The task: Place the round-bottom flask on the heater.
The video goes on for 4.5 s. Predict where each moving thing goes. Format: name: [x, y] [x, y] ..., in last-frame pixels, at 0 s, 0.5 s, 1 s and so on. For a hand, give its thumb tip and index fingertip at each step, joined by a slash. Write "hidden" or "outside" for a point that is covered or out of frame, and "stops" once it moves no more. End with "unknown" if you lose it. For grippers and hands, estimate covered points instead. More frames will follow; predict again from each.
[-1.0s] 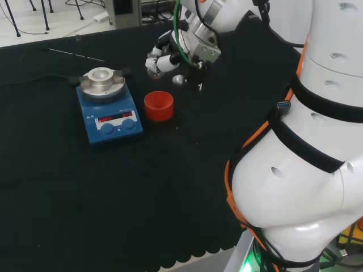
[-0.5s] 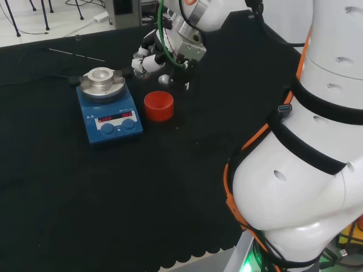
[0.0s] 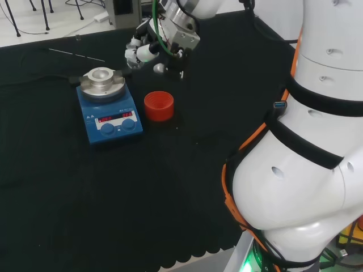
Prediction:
clear round-bottom flask: [134, 60] [119, 57] [109, 59] [102, 62] [99, 64] [98, 67] stops
five-fingered robot hand: [128, 55]/[130, 46] [113, 52]/[116, 44] [102, 53]/[104, 45] [96, 57]/[97, 49] [92, 60]/[94, 51] [92, 63]/[93, 54] [92, 66]/[93, 58] [94, 68]/[95, 55] [96, 69]/[96, 53] [98, 70]/[98, 51]

